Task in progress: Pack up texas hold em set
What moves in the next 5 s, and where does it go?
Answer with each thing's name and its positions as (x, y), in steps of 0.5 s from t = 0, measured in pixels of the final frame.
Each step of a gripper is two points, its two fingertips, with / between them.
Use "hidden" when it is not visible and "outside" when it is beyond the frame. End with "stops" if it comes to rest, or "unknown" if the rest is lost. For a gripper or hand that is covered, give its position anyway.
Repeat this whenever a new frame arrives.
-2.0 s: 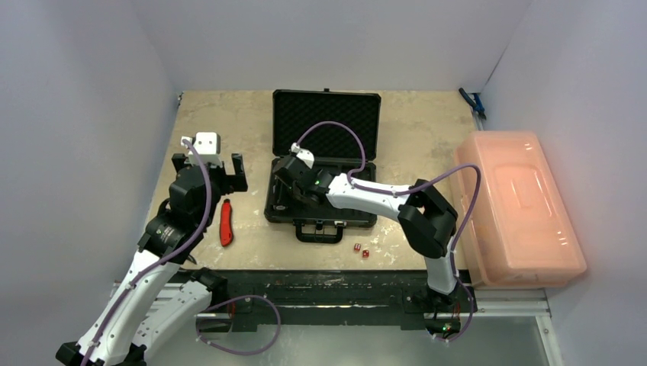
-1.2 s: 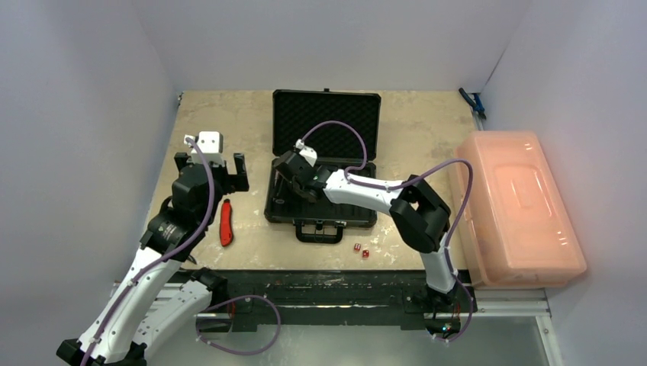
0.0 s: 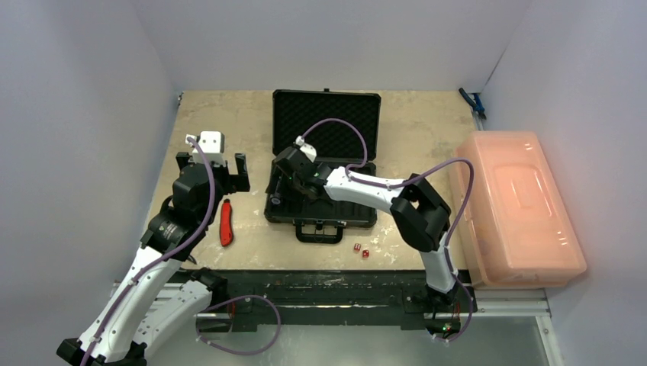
robot's left gripper: (210, 164)/(244, 165) (210, 164)/(245, 165) (211, 164)/(246, 165) (210, 164)/(245, 165) (210, 164)/(245, 165) (211, 164)/(246, 165) (212, 164)/(247, 165) (212, 164)/(247, 165) (218, 161)/(253, 166) (243, 165)/(273, 176) (253, 167)/(281, 181)
robot's right gripper: (268, 190)/(285, 195) (272, 182)/(288, 187) (273, 197)/(289, 198) (273, 210)/(281, 209) (277, 213)/(277, 213) (280, 204)/(280, 204) (282, 202)/(282, 202) (285, 198)/(285, 198) (299, 184)/(300, 184) (330, 198)/(339, 197) (348, 213)/(366, 212)

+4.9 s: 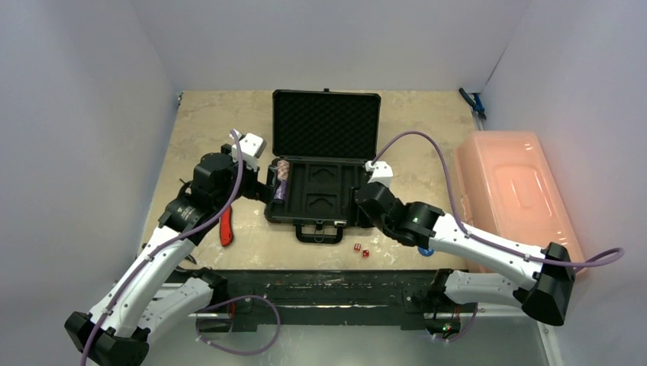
robot's right gripper: (347, 212)/(363, 210) (354, 225)/(380, 223) (361, 241)/(386, 241) (365, 248)/(389, 249) (368, 252)/(389, 253) (363, 250)/(381, 251) (362, 251)/(376, 251) (365, 252)/(372, 252) (366, 251)/(370, 251) (365, 241)/(368, 241) (353, 222)/(356, 222)

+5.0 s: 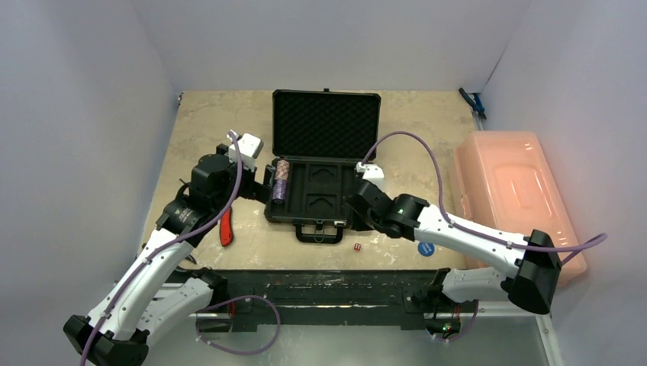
robot's left gripper: (247, 166)/(276, 180) (245, 165)/(274, 179) (235, 164)/(266, 174) (194, 164)/(231, 163) stops
robot's right gripper: (351, 220)/(354, 220) (324, 205)/(327, 205) (292, 198)/(295, 197) (272, 196)/(274, 195) (272, 204)/(275, 203) (274, 207)/(277, 206) (275, 209)/(278, 209) (270, 210)/(277, 209) (267, 211)/(279, 209) (264, 210)/(281, 207) (260, 190)/(287, 186)

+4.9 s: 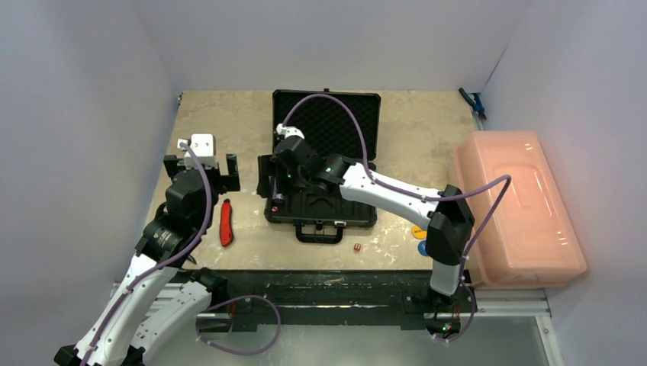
robot's left gripper: (195, 163)/(232, 163) (211, 168)/(246, 169) (238, 178)/(269, 181) (271, 191)/(298, 200) (292, 201)/(316, 213) (320, 219)/(342, 234) (342, 236)/(362, 245) (355, 243)/(368, 248) (357, 247)/(366, 249) stops
robot's right gripper: (259, 191)/(285, 187) (294, 190)/(324, 186) (318, 179)/(350, 177) (341, 176)/(373, 177) (365, 163)/(397, 168) (385, 164)/(417, 173) (420, 156)/(449, 175) (431, 153)/(460, 174) (428, 156)/(457, 177) (424, 159)/(453, 179) (424, 160)/(453, 180)

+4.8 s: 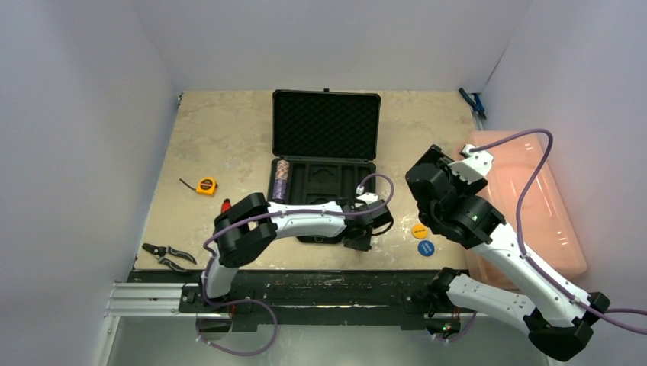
robot's left gripper: (359, 249)/(363, 250) (359, 246)/(363, 247) (355, 230)/(359, 231) (321, 218)/(325, 219) (286, 211)/(290, 211) (277, 206)/(281, 206) (282, 206)/(286, 206) (280, 208)/(284, 208) (280, 209)/(284, 208) (277, 209)/(286, 209) (268, 205)/(291, 204)
robot's right gripper: (424, 159)/(453, 179) (424, 160)/(453, 180) (421, 159)/(451, 178) (414, 157)/(444, 175) (407, 156)/(437, 172) (402, 157)/(433, 172) stops

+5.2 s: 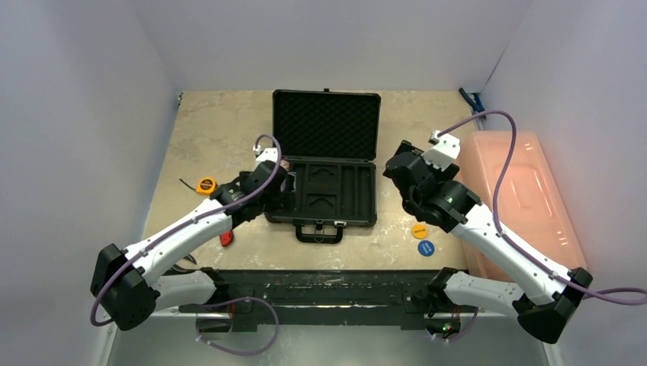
yellow blind button: (420, 232) (420, 232) (420, 232) (420, 232) (420, 232) (418, 230) (415, 228) (408, 226) stops
robot's left gripper: (261, 199)/(291, 200) (247, 173)/(280, 179) (243, 179)/(275, 188) (242, 178)/(274, 188) (242, 178)/(273, 188) stops
robot's right gripper: (397, 161)/(427, 176) (386, 196)/(415, 209) (403, 213)/(427, 231) (408, 214)/(431, 233) (408, 217)/(428, 234) (411, 221)/(426, 233) (410, 222)/(422, 229) (399, 220)/(416, 227) (393, 219)/(418, 229) (394, 220)/(417, 229) (393, 221)/(411, 228)

